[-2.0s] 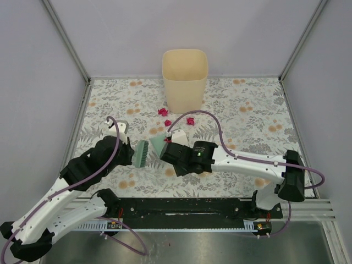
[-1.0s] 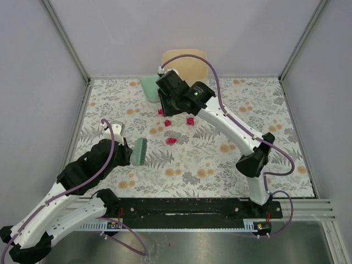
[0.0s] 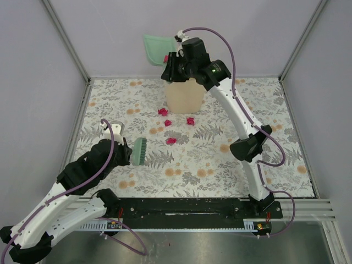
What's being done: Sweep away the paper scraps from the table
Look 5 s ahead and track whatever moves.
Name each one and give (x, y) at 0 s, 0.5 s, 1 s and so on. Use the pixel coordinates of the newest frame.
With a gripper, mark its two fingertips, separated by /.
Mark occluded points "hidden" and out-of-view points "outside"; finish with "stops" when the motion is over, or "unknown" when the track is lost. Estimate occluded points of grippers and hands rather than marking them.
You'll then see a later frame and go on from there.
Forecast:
green hand brush: (137, 152) (137, 151) (136, 151) (136, 151) (136, 149) (139, 140) (143, 131) (153, 124) (162, 130) (166, 133) (169, 128)
green dustpan: (160, 52) (167, 43) (174, 41) (181, 39) (184, 47) (187, 94) (190, 134) (189, 157) (182, 158) stops
pink paper scrap: (167, 58) (173, 52) hidden hidden hidden hidden hidden hidden hidden hidden hidden
robot's left gripper: (129, 149)/(131, 150) (129, 149)/(130, 149) (128, 149)/(130, 149) (128, 149)/(130, 149) (128, 148)/(129, 148) (133, 138)/(134, 138) (139, 126)/(141, 127) (150, 117)/(152, 118) (160, 121)/(161, 121) (165, 124)/(166, 125) (166, 120)/(168, 121)
robot's right gripper: (162, 77)/(167, 77) (165, 65)/(169, 68) (178, 56)/(178, 61) (188, 44)/(184, 48) (178, 67)/(176, 71) (182, 111)/(186, 112) (199, 155)/(205, 154) (200, 173)/(205, 170) (194, 173)/(199, 170) stops

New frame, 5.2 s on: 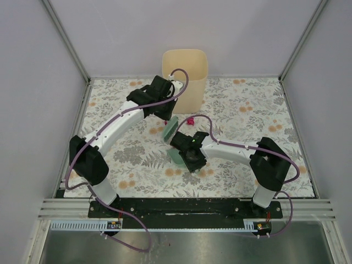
green hand brush: (170, 127) (171, 130) (170, 138) (168, 139) (156, 135) (139, 147) (135, 150) stops
green dustpan: (180, 156) (180, 155) (180, 155) (182, 154) (182, 149) (173, 135) (156, 117) (157, 93) (159, 70) (163, 47) (166, 34)
pink paper scrap: hidden hidden hidden (180, 152) hidden (171, 138) (156, 123) (160, 101) (164, 78) (170, 57) (172, 46)
robot's left gripper: (168, 116)/(170, 117) (171, 119)/(172, 120) (172, 127)/(173, 128) (172, 131)/(173, 132) (150, 127)/(151, 127) (132, 143)/(134, 143) (126, 148)/(128, 149) stops
robot's right gripper: (193, 171)/(198, 169) (194, 171)/(199, 168) (194, 170)/(198, 167) (194, 171)/(199, 168) (194, 168)/(200, 166) (184, 153)/(189, 151) (169, 137)/(174, 135) (162, 109)/(168, 107) (163, 94)/(169, 93) (165, 73)/(171, 73) (164, 60)/(167, 63)

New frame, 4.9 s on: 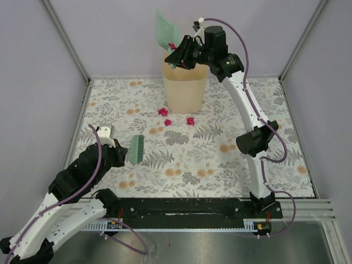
green hand brush: (134, 150) (134, 150) (134, 150) (137, 145) (146, 130) (155, 113) (159, 108) (162, 104) (163, 113) (167, 125) (159, 118)
green dustpan: (167, 35) (161, 30) (176, 25) (173, 34) (167, 68) (177, 108) (189, 129) (201, 148) (201, 152) (197, 159) (182, 170)
pink paper scrap: (168, 123) (168, 123) (168, 123) (168, 123) (168, 123) (168, 123) (168, 123) (168, 123) (169, 125) (166, 141) (166, 141)
robot's left gripper: (125, 148)/(126, 149) (125, 148)/(126, 149) (125, 148)/(126, 149) (126, 148)/(127, 148) (143, 125)/(144, 125) (144, 105)/(146, 105) (153, 96)/(154, 96) (158, 99)/(159, 99) (158, 108)/(160, 108) (161, 122)/(162, 122) (154, 115)/(156, 115)
robot's right gripper: (165, 61)/(169, 63) (160, 53)/(160, 57) (172, 45)/(170, 50) (173, 50)/(171, 54) (166, 93)/(168, 96) (180, 137)/(185, 138) (200, 166)/(206, 167) (204, 170)/(210, 171) (204, 173)/(210, 174) (204, 180)/(210, 179) (193, 186)/(198, 183)

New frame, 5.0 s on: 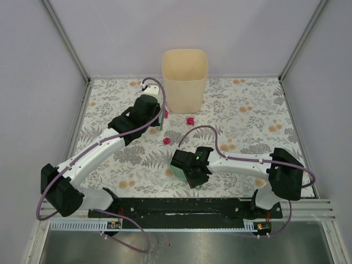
green hand brush: (159, 117) (158, 124) (167, 130) (167, 137) (150, 142) (135, 145) (132, 146) stops
green dustpan: (182, 170) (173, 161) (172, 157) (172, 156) (172, 154) (164, 139) (148, 111) (142, 84) (150, 58) (157, 36) (173, 26)
pink paper scrap: (166, 141) (166, 141) hidden hidden hidden hidden hidden hidden hidden (164, 49) hidden
robot's left gripper: (155, 115)/(156, 115) (157, 119)/(158, 119) (167, 125)/(168, 125) (166, 133)/(167, 133) (144, 133)/(146, 133) (126, 148)/(128, 148) (122, 148)/(123, 148) stops
robot's right gripper: (194, 186)/(199, 184) (186, 178)/(191, 175) (185, 171)/(190, 168) (187, 173)/(192, 170) (185, 171)/(190, 168) (176, 157)/(181, 155) (155, 128)/(161, 126) (145, 106)/(151, 105) (156, 77)/(161, 78) (157, 61)/(158, 64) (171, 46)/(168, 50)

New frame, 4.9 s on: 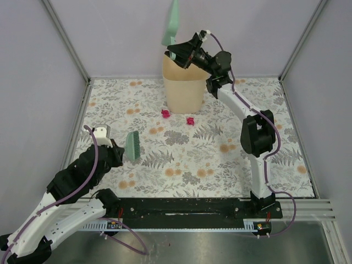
green hand brush: (130, 146) (130, 146) (139, 134) (152, 114) (160, 106) (157, 108) (153, 118) (145, 120) (137, 112) (141, 115) (149, 121)
green dustpan: (171, 28) (183, 22) (172, 47) (184, 87) (191, 107) (192, 112) (197, 116) (193, 127) (183, 140) (176, 142) (171, 141)
pink paper scrap: (166, 113) (166, 113) (166, 113) (166, 113) (166, 114) (161, 116) (154, 125) (151, 129) (151, 129) (154, 131) (158, 134)
robot's left gripper: (121, 148)/(123, 148) (121, 148)/(123, 148) (130, 136)/(131, 136) (144, 108)/(145, 108) (154, 102)/(155, 102) (149, 105)/(150, 105) (144, 115)/(145, 114) (141, 131)/(142, 131) (127, 104)/(128, 104) (137, 104)/(139, 104) (148, 108)/(149, 109)
robot's right gripper: (167, 48)/(165, 53) (177, 44)/(173, 47) (170, 71)/(170, 75) (186, 111)/(188, 113) (194, 132)/(197, 134) (195, 134)/(198, 136) (197, 136)/(201, 138) (198, 151)/(203, 152) (193, 161)/(199, 159) (185, 152)/(190, 149) (183, 154)/(187, 151)

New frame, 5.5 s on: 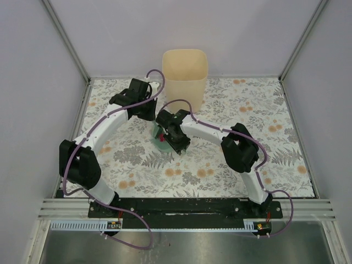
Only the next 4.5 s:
green hand brush: (156, 127) (144, 134) (131, 142) (128, 146) (128, 145) (128, 145) (148, 136) (174, 123) (186, 120) (169, 128)
green dustpan: (166, 140) (165, 137) (154, 119) (138, 90) (157, 56) (163, 36) (180, 46) (201, 65) (208, 93) (201, 114)
pink paper scrap: (162, 137) (169, 137) (162, 122) (148, 97) (166, 64) hidden hidden hidden hidden hidden
pink paper scrap: hidden hidden (190, 121) (190, 121) (190, 121) (190, 121) (190, 121) (190, 121) hidden (168, 136)
robot's left gripper: (153, 118)/(154, 118) (140, 118)/(141, 119) (123, 144)/(124, 144) (120, 145)/(122, 145) (120, 144)/(121, 144) (120, 144)/(121, 144) (121, 144)/(122, 143) (161, 122)/(162, 121) (178, 116)/(179, 115) (157, 133)/(158, 132)
robot's right gripper: (180, 154)/(184, 151) (181, 154)/(185, 151) (172, 143)/(177, 140) (147, 112)/(153, 110) (160, 77)/(163, 79) (162, 61)/(162, 66) (173, 60)/(170, 63) (196, 90)/(200, 92) (207, 120)/(213, 121) (207, 131)/(213, 132)

